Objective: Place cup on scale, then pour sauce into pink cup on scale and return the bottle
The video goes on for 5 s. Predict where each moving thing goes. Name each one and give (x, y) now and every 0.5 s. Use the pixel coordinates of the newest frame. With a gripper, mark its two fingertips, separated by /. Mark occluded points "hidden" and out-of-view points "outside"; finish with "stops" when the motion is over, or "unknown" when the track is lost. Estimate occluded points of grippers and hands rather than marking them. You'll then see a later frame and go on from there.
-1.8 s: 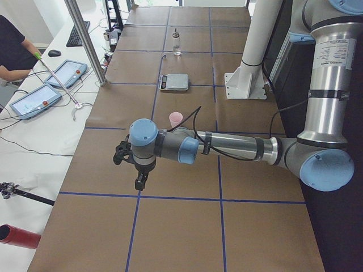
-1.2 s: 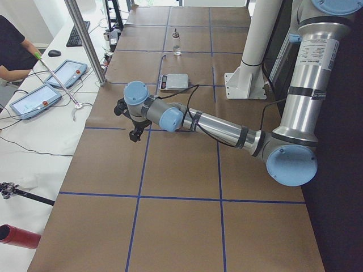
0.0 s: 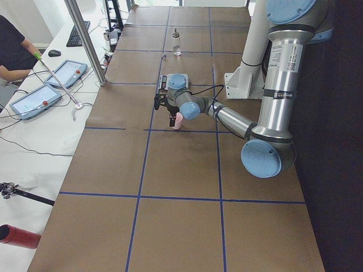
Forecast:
pink cup: (176, 120) (176, 120) (176, 120) (174, 110) (174, 99) (174, 89) (175, 79) (175, 75) stops
robot's left gripper: (172, 126)/(173, 113) (174, 128)/(175, 116) (176, 127)/(176, 121) (175, 118)/(176, 118) (170, 88)/(170, 88) (175, 74)/(175, 73) (176, 77)/(176, 77) (177, 78)/(176, 74) (170, 78)/(170, 67) (143, 89)/(148, 79) (125, 105)/(135, 96)
robot's right gripper: outside outside outside outside outside outside outside outside (173, 1)/outside (177, 20)/(178, 14) (184, 36)/(185, 30)

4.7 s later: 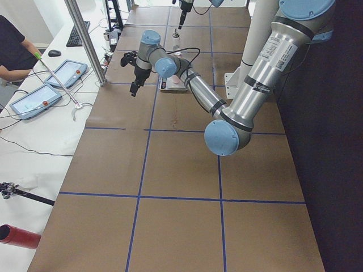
robot's left gripper: (133, 97)/(141, 87) (124, 107)/(134, 97) (123, 107)/(134, 98) (123, 109)/(134, 99) (122, 110)/(133, 100) (122, 110)/(132, 100) (122, 109)/(132, 100) (122, 110)/(133, 100) (122, 109)/(133, 100) (122, 112)/(133, 102) (123, 113)/(133, 103)
robot's right gripper: (180, 28)/(181, 23) (186, 38)/(187, 32) (183, 40)/(185, 34) (179, 46)/(181, 39) (177, 49)/(178, 42) (174, 47)/(176, 40) (171, 46)/(172, 41) (169, 49)/(168, 43) (168, 51)/(165, 42) (169, 51)/(167, 42) (170, 52)/(168, 44)

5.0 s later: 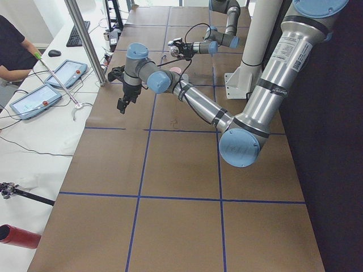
clear glass sauce bottle: (173, 49) (172, 49) (172, 48) (171, 47) (171, 47) (172, 48) (172, 47) (172, 45) (172, 43) (173, 41) (174, 39)
robot's right gripper: (171, 52)/(168, 44) (169, 51)/(167, 44) (168, 48)/(166, 42) (168, 46)/(166, 41) (167, 45)/(166, 40) (168, 48)/(167, 41) (171, 53)/(169, 45) (171, 56)/(169, 47) (168, 46)/(167, 38) (169, 40)/(170, 35) (171, 41)/(172, 37)

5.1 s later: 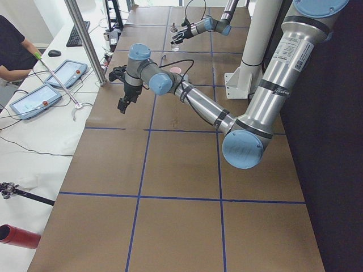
robot's left gripper: (123, 113)/(134, 103) (123, 113)/(134, 103) (123, 112)/(134, 102) (123, 112)/(134, 102) (123, 111)/(134, 102) (123, 111)/(134, 101) (124, 111)/(134, 102) (127, 126)/(137, 116) (114, 152)/(127, 140) (127, 183)/(137, 166) (138, 196)/(146, 178)
robot's right gripper: (171, 42)/(172, 37) (172, 44)/(173, 39) (172, 45)/(173, 40) (173, 46)/(175, 39) (180, 46)/(180, 38) (189, 43)/(188, 36) (194, 27)/(194, 22) (186, 9)/(184, 5) (179, 3)/outside stops

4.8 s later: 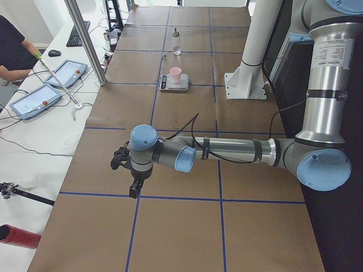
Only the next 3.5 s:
robot's left gripper: (136, 195)/(145, 177) (141, 196)/(148, 177) (143, 197)/(151, 178) (143, 197)/(151, 179) (144, 198)/(152, 179) (146, 194)/(152, 175) (149, 192)/(153, 173) (149, 192)/(153, 172)

